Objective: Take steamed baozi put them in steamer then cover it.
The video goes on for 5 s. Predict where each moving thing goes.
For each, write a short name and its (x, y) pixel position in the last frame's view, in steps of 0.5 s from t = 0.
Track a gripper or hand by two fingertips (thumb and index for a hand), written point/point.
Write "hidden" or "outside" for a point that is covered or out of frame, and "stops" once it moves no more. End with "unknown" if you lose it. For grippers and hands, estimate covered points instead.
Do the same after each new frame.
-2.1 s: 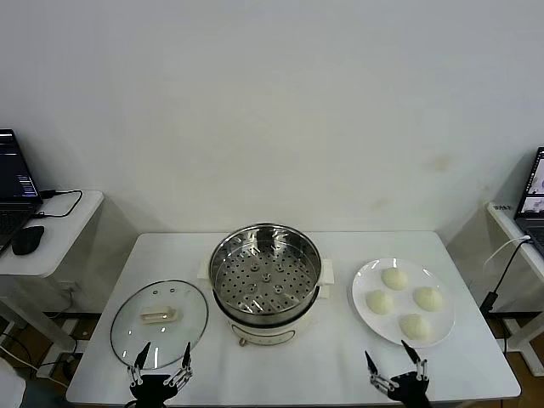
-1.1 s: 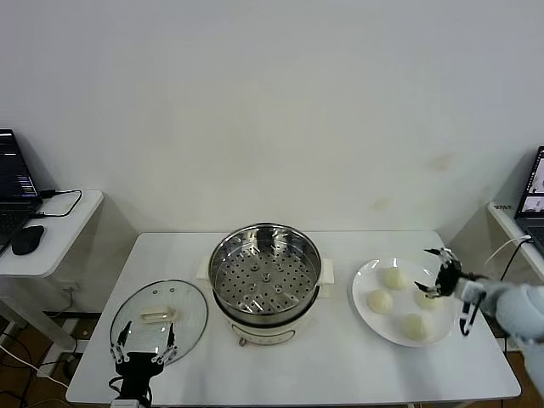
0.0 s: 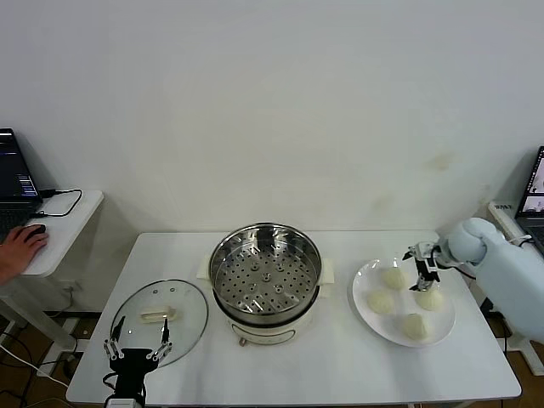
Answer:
white baozi: (394, 278) (394, 278) (394, 278) (394, 278) (400, 264) (364, 217) (293, 228) (273, 238) (266, 248) stops
human hand: (20, 227)/(40, 225) (19, 229)/(37, 228) (19, 229)/(37, 228) (18, 229)/(36, 229) (18, 229)/(36, 229) (9, 231)/(23, 236) outside outside outside outside outside
robot's left gripper: (126, 315)/(168, 317) (125, 315)/(166, 318) (125, 316)/(167, 319) (126, 316)/(168, 319) (129, 314)/(170, 317) (126, 314)/(168, 317) (122, 313)/(164, 316) (120, 312)/(163, 313) (121, 311)/(163, 313) (120, 306)/(163, 308) (120, 304)/(163, 307)
robot's right gripper: (401, 266)/(407, 294) (396, 263)/(401, 290) (395, 269)/(399, 292) (395, 269)/(398, 287) (397, 241)/(400, 260) (333, 202)/(338, 223) (268, 227)/(281, 245) (253, 241)/(271, 253) (251, 242)/(277, 254) (284, 217)/(304, 244) (368, 248)/(380, 281)

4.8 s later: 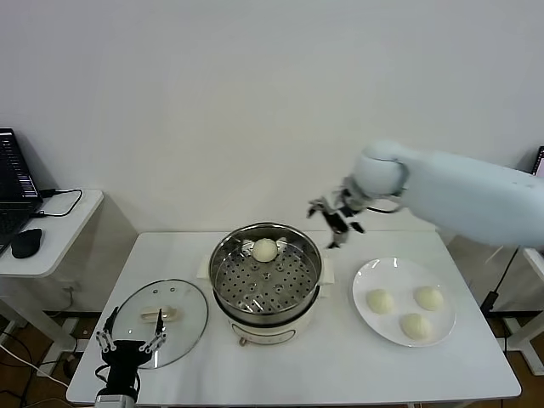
white baozi: (380, 301) (380, 301) (380, 301) (380, 301) (380, 301) (381, 296) (376, 264) (328, 240) (270, 246) (247, 266) (241, 272)
robot's right gripper: (339, 232)/(353, 263) (385, 268)/(395, 300) (391, 284)/(400, 315) (382, 285)/(390, 314) (376, 290)/(382, 312) (380, 288)/(384, 305) (375, 243)/(378, 261) (304, 221)/(306, 240) (257, 247)/(259, 266) (243, 261)/(243, 280) (242, 252)/(242, 282)

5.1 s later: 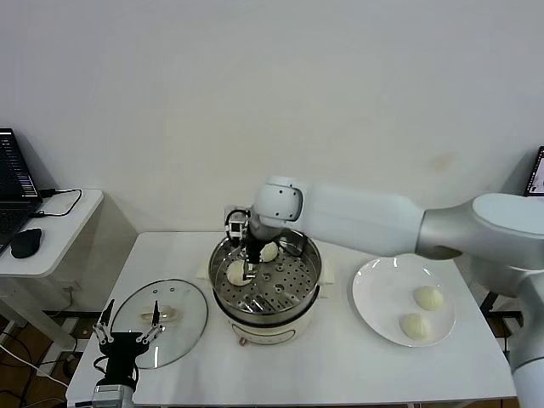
white baozi: (415, 326) (415, 326) (415, 326) (415, 326) (415, 326) (415, 326) (416, 320) (404, 279) (358, 248) (293, 262) (265, 280)
robot's left gripper: (115, 298)/(158, 299) (118, 296)/(161, 298) (120, 298)/(162, 300) (119, 300)/(162, 303) (118, 301)/(161, 303) (118, 301)/(160, 303) (118, 301)/(160, 303) (118, 298)/(161, 300) (113, 300)/(156, 302) (105, 300)/(149, 301) (103, 302)/(147, 302)
robot's right gripper: (246, 247)/(248, 279) (322, 240)/(331, 273) (398, 274)/(410, 307) (419, 302)/(431, 335) (417, 310)/(428, 342) (412, 313)/(422, 341) (414, 314)/(421, 333) (407, 264)/(412, 283) (327, 220)/(334, 241) (268, 253)/(281, 271) (251, 280)/(271, 293)

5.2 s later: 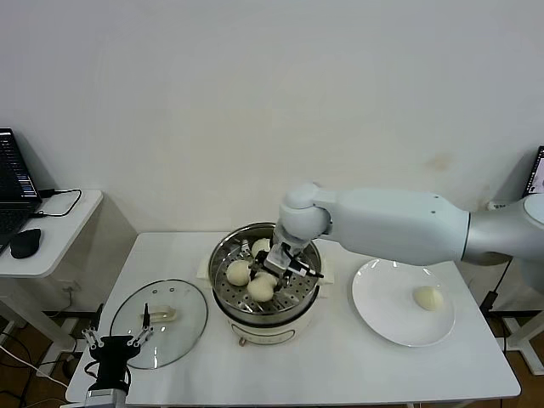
white baozi: (428, 298) (428, 298) (428, 298) (428, 298) (428, 298) (428, 298) (428, 298) (428, 298) (430, 288) (390, 277) (340, 266)
robot's right gripper: (252, 285)/(273, 296) (252, 287)/(281, 300) (284, 246)/(309, 271) (369, 240)/(383, 271) (422, 267)/(432, 298) (438, 280)/(446, 310) (428, 284)/(434, 313) (427, 287)/(432, 311) (428, 282)/(431, 299) (398, 230)/(400, 249) (318, 223)/(318, 243)

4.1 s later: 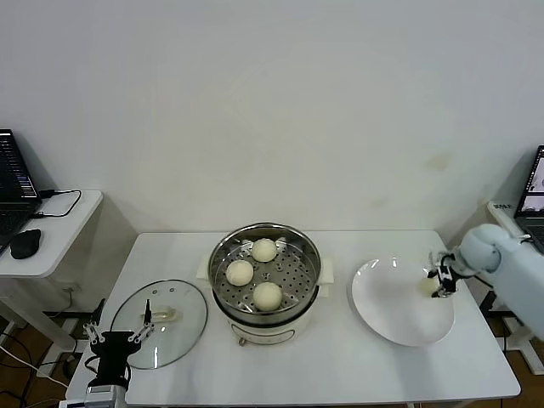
white baozi: (431, 286) (380, 275) (330, 264) (290, 259) (292, 267) (293, 272) stops
human hand: outside outside outside (19, 229)/(36, 226) (19, 229)/(36, 227) (20, 229)/(37, 227) (17, 228)/(31, 227) (0, 231)/(9, 228) (0, 231)/(9, 228) (0, 231)/(9, 228) (1, 225)/(10, 226)
robot's left gripper: (106, 297)/(150, 298) (110, 295)/(154, 296) (108, 297)/(151, 298) (106, 297)/(150, 297) (107, 298)/(150, 298) (109, 296)/(151, 297) (115, 297)/(157, 298) (115, 300)/(156, 303) (115, 311)/(145, 327) (140, 314)/(153, 335) (148, 298)/(155, 319)
robot's right gripper: (428, 276)/(431, 293) (382, 221)/(383, 240) (307, 229)/(308, 249) (291, 254)/(292, 274) (294, 258)/(295, 284) (296, 244)/(294, 276) (317, 218)/(301, 249) (371, 228)/(339, 246) (445, 277)/(407, 281) (476, 312)/(435, 310) (481, 331)/(440, 327)

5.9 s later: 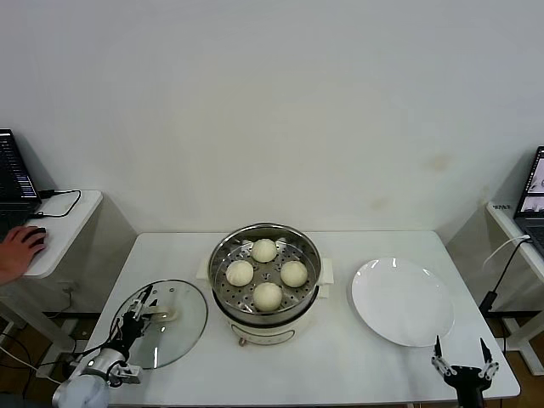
glass lid with cream handle: (159, 324) (155, 322) (139, 308) (159, 285) (179, 263) (224, 256) (256, 263) (265, 267) stops
human hand: (20, 227)/(37, 227) (22, 227)/(41, 228) (23, 228)/(42, 228) (24, 227)/(42, 228) (25, 227)/(42, 229) (25, 227)/(42, 229) (25, 227)/(42, 229) (25, 227)/(42, 229) (25, 227)/(42, 229) (21, 228)/(37, 228) (0, 230)/(8, 227)
robot's left gripper: (154, 285)/(159, 301) (156, 289)/(158, 294) (137, 275)/(138, 277) (129, 235)/(131, 237) (174, 224)/(175, 226) (224, 217)/(225, 220) (257, 224)/(257, 227) (269, 231)/(269, 233) (270, 232)/(270, 234) (266, 228)/(268, 241) (247, 237)/(262, 264)
robot's right gripper: (481, 341)/(440, 337) (477, 340)/(436, 337) (469, 333)/(428, 331) (463, 331)/(422, 329) (453, 332)/(413, 331) (442, 333)/(403, 333) (440, 334)/(402, 334) (440, 335)/(401, 335) (439, 335)/(401, 335) (438, 337)/(399, 338) (433, 338)/(395, 339)

